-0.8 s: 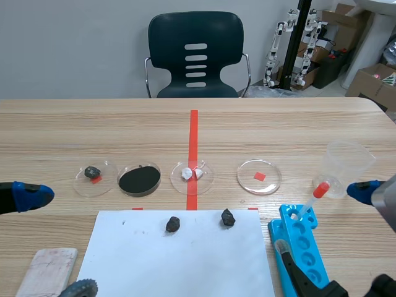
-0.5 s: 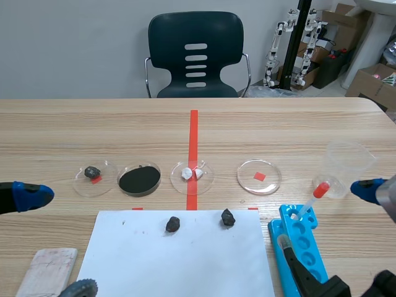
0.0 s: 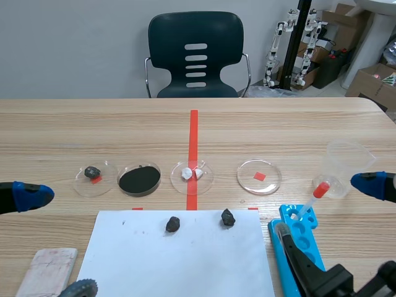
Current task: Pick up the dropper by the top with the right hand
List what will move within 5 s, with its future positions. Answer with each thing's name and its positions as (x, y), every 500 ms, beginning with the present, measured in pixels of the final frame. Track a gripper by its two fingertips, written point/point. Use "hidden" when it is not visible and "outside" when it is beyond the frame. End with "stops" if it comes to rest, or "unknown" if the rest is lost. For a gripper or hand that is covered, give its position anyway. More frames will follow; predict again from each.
robot's right gripper: (290, 225)/(362, 183) (302, 218)/(382, 180) (323, 267)/outside (322, 244)/outside (314, 219)/(383, 197) (307, 203)/(373, 181) (305, 195)/(370, 173) (297, 200)/(359, 177) (308, 196)/(349, 181) (316, 193)/(341, 184) (324, 190)/(331, 187)

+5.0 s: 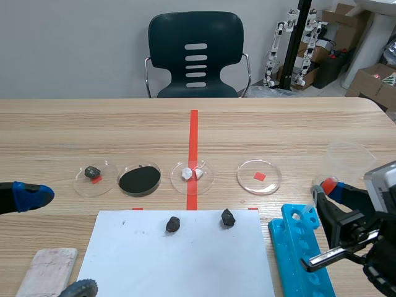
clear plastic dropper with red bulb: (314, 201) (314, 202) (314, 201) (314, 191) (316, 181) (321, 163) (326, 139) (328, 135) stops
robot's right gripper: (324, 190)/(331, 187) (327, 189)/(328, 188) (327, 188)/(328, 187) (327, 168)/(329, 168) (329, 163)/(331, 162) (332, 149)/(334, 148) (336, 122)/(339, 121) stops

